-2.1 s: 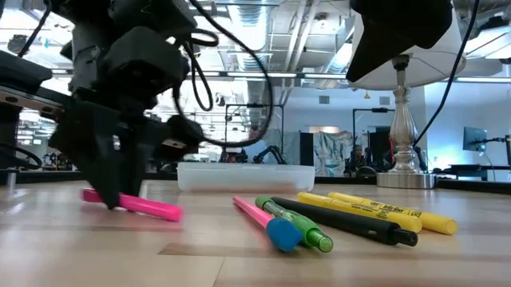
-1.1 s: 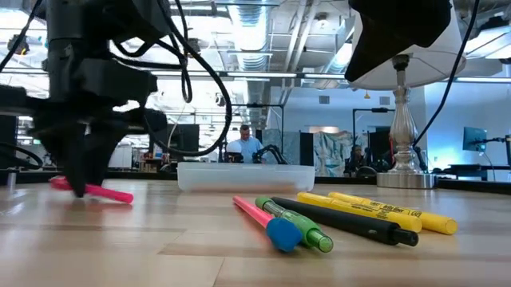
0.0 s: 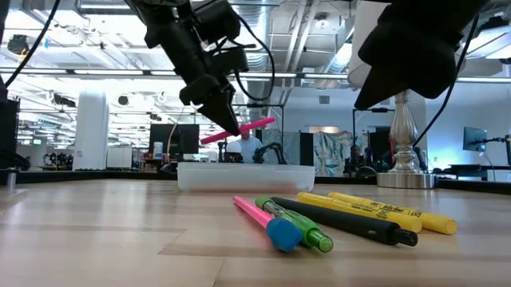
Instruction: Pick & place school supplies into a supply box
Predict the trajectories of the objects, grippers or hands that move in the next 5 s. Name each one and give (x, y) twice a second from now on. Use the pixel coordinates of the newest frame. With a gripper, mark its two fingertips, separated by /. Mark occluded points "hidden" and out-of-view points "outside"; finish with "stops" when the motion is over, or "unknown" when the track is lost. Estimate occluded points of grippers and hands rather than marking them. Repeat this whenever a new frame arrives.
yellow highlighter: (392, 211) (392, 211) (392, 211) (392, 211) (392, 211) (397, 210) (419, 200) (419, 208) (429, 208) (432, 206) (442, 203)
robot's left gripper: (239, 133)/(238, 134) (236, 136)/(234, 137) (189, 141)/(179, 142) (132, 151)/(118, 152) (127, 112)/(115, 111) stops
robot's right gripper: (359, 107)/(362, 102) (357, 107)/(360, 103) (355, 140)/(359, 137) (325, 161)/(331, 160) (319, 179)/(325, 178) (327, 192)/(333, 191) (324, 194)/(339, 193) (334, 199)/(347, 197) (399, 209)/(404, 206) (394, 206)/(397, 205) (415, 203)/(417, 202)

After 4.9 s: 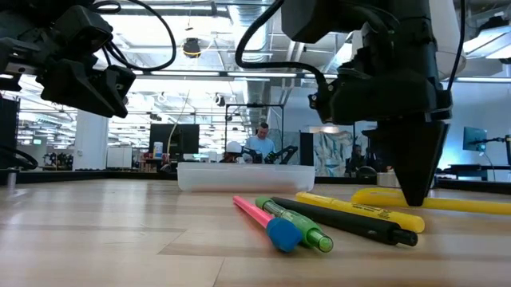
yellow highlighter: (442, 203) (443, 203) (441, 204) (440, 205) (439, 205) (439, 205) (439, 205) (435, 204) (380, 191) (335, 156) (301, 137)
robot's right gripper: (416, 203)/(417, 202) (419, 203)/(420, 202) (416, 203)/(418, 202) (426, 224)/(428, 222) (438, 226)/(439, 224) (437, 227)/(439, 225) (437, 227)/(438, 225) (425, 213)/(425, 212) (371, 195)/(371, 193) (327, 158)/(328, 156) (297, 135)/(298, 133)

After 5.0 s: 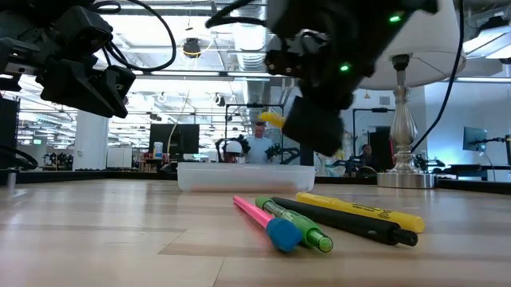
yellow highlighter: (301, 137) (255, 136) (255, 142) (252, 147) hidden hidden hidden hidden hidden hidden hidden
pink pencil with blue eraser: (267, 222) (267, 222) (267, 222) (267, 222) (267, 222) (267, 222) (267, 222) (267, 222) (291, 223) (287, 221) (275, 218)
green mechanical pencil: (294, 223) (294, 223) (294, 223) (294, 223) (294, 223) (294, 223) (294, 223) (294, 223) (320, 222) (325, 221) (324, 220)
robot's left gripper: (126, 113)/(114, 113) (121, 120)/(110, 119) (116, 128)/(105, 127) (117, 128)/(107, 127) (123, 122)/(112, 121) (142, 85)/(131, 83) (157, 92)/(137, 95) (233, 170)/(209, 177) (263, 201)/(239, 210) (237, 228)/(217, 234) (215, 241)/(210, 242)
robot's right gripper: (297, 135)/(298, 133) (250, 135)/(251, 133) (250, 142)/(251, 140) (248, 145)/(250, 141) (243, 138)/(248, 128) (284, 87)/(287, 79) (338, 64)/(342, 58) (339, 59)/(342, 54) (354, 73)/(357, 68) (354, 84)/(358, 77) (354, 84)/(358, 77)

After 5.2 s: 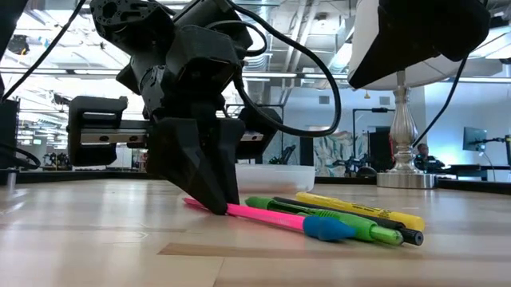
pink pencil with blue eraser: (270, 217) (270, 216) (166, 201) (129, 196) (129, 196) (131, 196) (135, 196) (137, 196) (137, 195) (141, 195) (160, 187)
robot's left gripper: (209, 243)/(202, 245) (209, 244)/(204, 245) (137, 210)/(132, 210) (105, 200)/(99, 200) (123, 199)/(100, 199) (146, 198)/(126, 200) (132, 200)/(116, 201) (127, 200)/(118, 201) (131, 200)/(127, 200) (142, 198)/(138, 198) (171, 183)/(168, 184)

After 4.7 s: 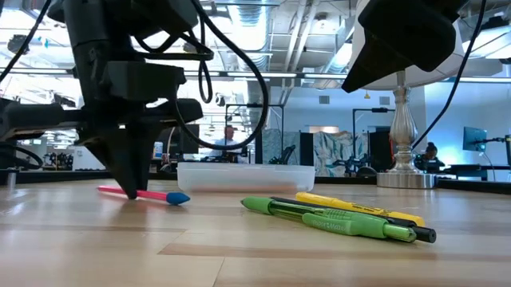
pink pencil with blue eraser: (145, 194) (171, 182) (183, 156) (223, 108) (245, 112) (247, 132) (243, 144) hidden hidden hidden hidden
robot's left gripper: (146, 195)/(143, 196) (175, 181)/(173, 182) (178, 170)/(176, 171) (224, 99)/(223, 100) (256, 102)/(255, 103) (251, 134)/(251, 135) (247, 137)/(246, 139) (248, 132)/(246, 136) (225, 93)/(220, 94) (171, 79)/(168, 79) (142, 122)/(135, 124)
robot's right gripper: (346, 88)/(351, 81) (346, 88)/(351, 81) (345, 89)/(349, 82) (342, 90)/(347, 83) (341, 92)/(347, 85) (342, 92)/(347, 85) (341, 91)/(346, 84) (337, 89)/(343, 82) (330, 91)/(336, 84) (330, 97)/(336, 90) (323, 109)/(330, 104)

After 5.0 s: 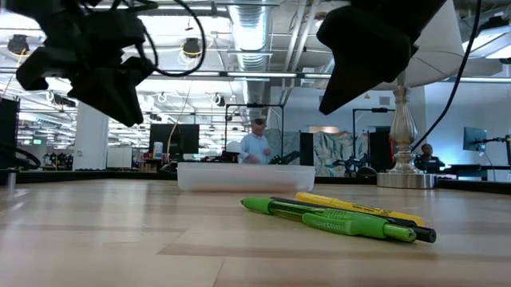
yellow highlighter: (360, 210) (360, 210) (360, 210) (360, 210) (360, 210) (360, 210) (379, 208) (372, 205) (379, 205) (385, 205) (358, 182)
robot's left gripper: (142, 122)/(135, 124) (128, 122)/(117, 124) (118, 134)/(106, 136) stops
robot's right gripper: (323, 109)/(330, 104) (304, 132)/(310, 129) (315, 149)/(323, 150) (320, 148)/(330, 152) (323, 165)/(338, 170) (326, 188)/(341, 192) (334, 203)/(347, 204) (344, 210)/(355, 210) (361, 213)/(364, 212) (362, 213)/(363, 212) (342, 192)/(343, 192)

